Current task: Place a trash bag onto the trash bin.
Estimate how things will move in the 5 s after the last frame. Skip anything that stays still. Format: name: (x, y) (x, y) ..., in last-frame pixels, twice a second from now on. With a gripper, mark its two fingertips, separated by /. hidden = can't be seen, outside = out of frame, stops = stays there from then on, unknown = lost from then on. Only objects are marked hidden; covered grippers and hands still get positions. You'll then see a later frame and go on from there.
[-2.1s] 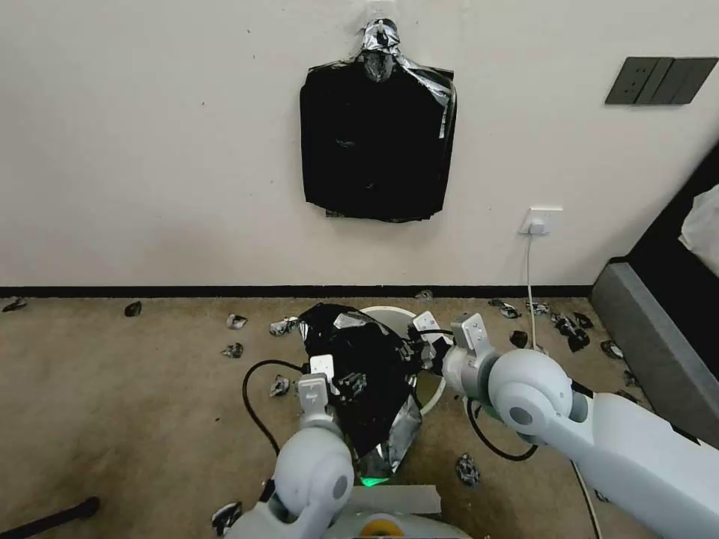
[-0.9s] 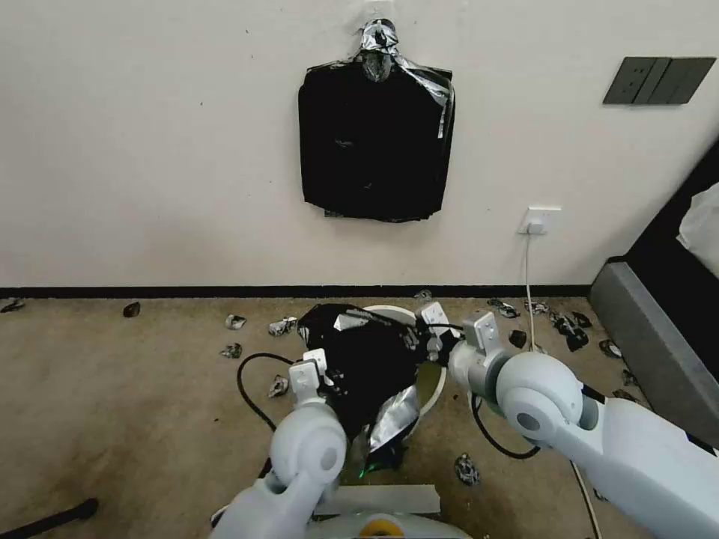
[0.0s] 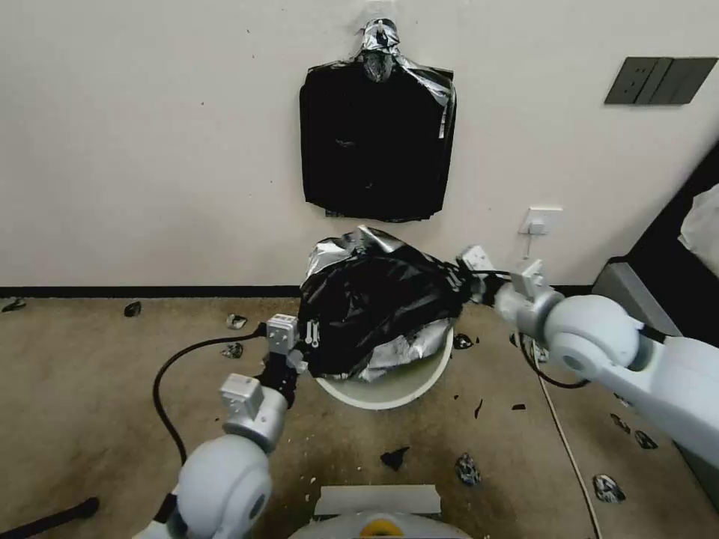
black trash bag: (377, 305) (359, 308) (342, 301) (327, 298) (323, 295) (325, 296) (333, 300) (339, 303) (336, 315) (340, 327) (342, 332)
white round trash bin: (381, 346) (352, 327) (335, 322) (319, 316) (315, 315) (317, 317) (324, 322) (330, 326) (331, 325) (338, 333) (340, 337)
robot's left gripper: (318, 299)/(320, 299) (291, 275)/(293, 275) (281, 289)/(283, 288) (257, 301)/(259, 300) (255, 302)/(257, 301) (256, 305)/(258, 304) (268, 311)/(270, 310) (272, 312)/(274, 311) (272, 312)/(273, 311) (277, 329)/(279, 328) (289, 341)/(290, 341)
robot's right gripper: (433, 265)/(433, 265) (431, 310)/(430, 310) (422, 285)/(410, 291) (440, 260)/(408, 267) (437, 264)/(401, 288) (392, 300)/(364, 363) (378, 314)/(367, 342) (370, 336)/(370, 336) (366, 414)/(366, 415) (391, 390)/(391, 390) (400, 400)/(400, 400)

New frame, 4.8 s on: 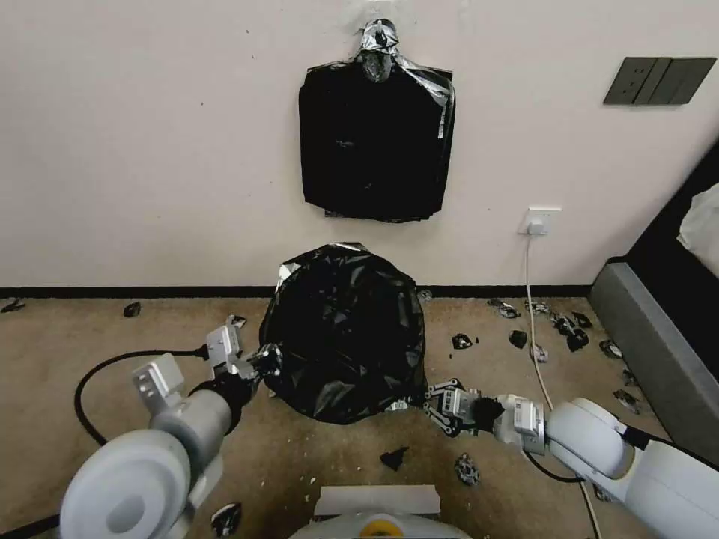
black trash bag: (344, 334) (338, 329) (319, 317) (324, 321) (346, 332) (353, 338) (360, 342) (363, 343) (364, 343) stops
white round trash bin: (343, 339) (336, 334) (318, 321) (325, 326) (347, 338) (355, 345) (361, 351) (364, 352) (366, 353) (368, 354) (371, 357)
robot's left gripper: (287, 341)/(289, 340) (277, 332)/(279, 331) (262, 326)/(264, 325) (262, 325)/(264, 325) (292, 334)/(294, 334) (297, 336)/(299, 336) (301, 338)/(303, 337) (304, 339)/(306, 338) stops
robot's right gripper: (399, 395)/(399, 396) (399, 390)/(395, 404) (408, 366)/(393, 410) (425, 310)/(406, 323) (372, 343)/(371, 343) (339, 331)/(339, 331) (349, 336)/(349, 336) (355, 341)/(355, 341) (357, 339)/(357, 340) (364, 340)/(363, 340) (365, 344)/(365, 344)

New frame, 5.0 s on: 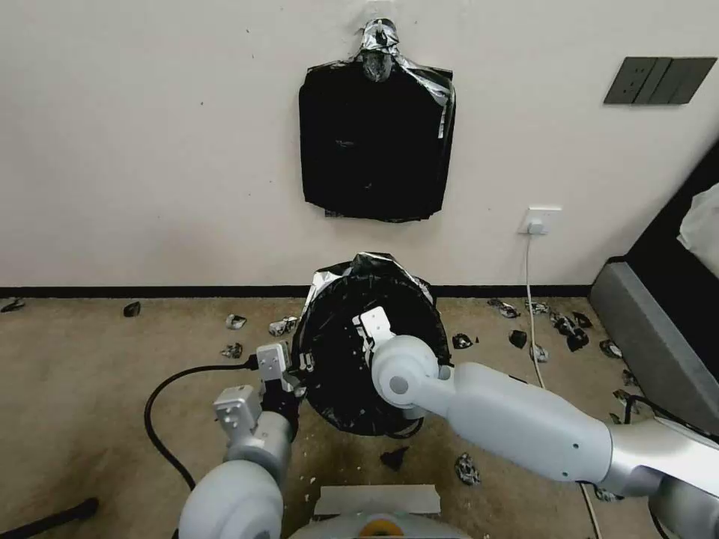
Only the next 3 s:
black trash bag: (368, 342) (371, 344) (370, 359) (372, 366) stops
white round trash bin: (371, 357) (372, 358) (371, 369) (373, 376) stops
robot's left gripper: (309, 340)/(310, 340) (310, 342)/(312, 342) (317, 366)/(318, 365) (324, 380)/(325, 379) (306, 370)/(333, 362) (244, 325)/(298, 325) (198, 355)/(260, 352)
robot's right gripper: (365, 344)/(365, 344) (367, 344)/(367, 344) (381, 345)/(363, 354) (412, 344)/(370, 365) (413, 334)/(368, 355) (471, 303)/(423, 311) (535, 339)/(476, 342)

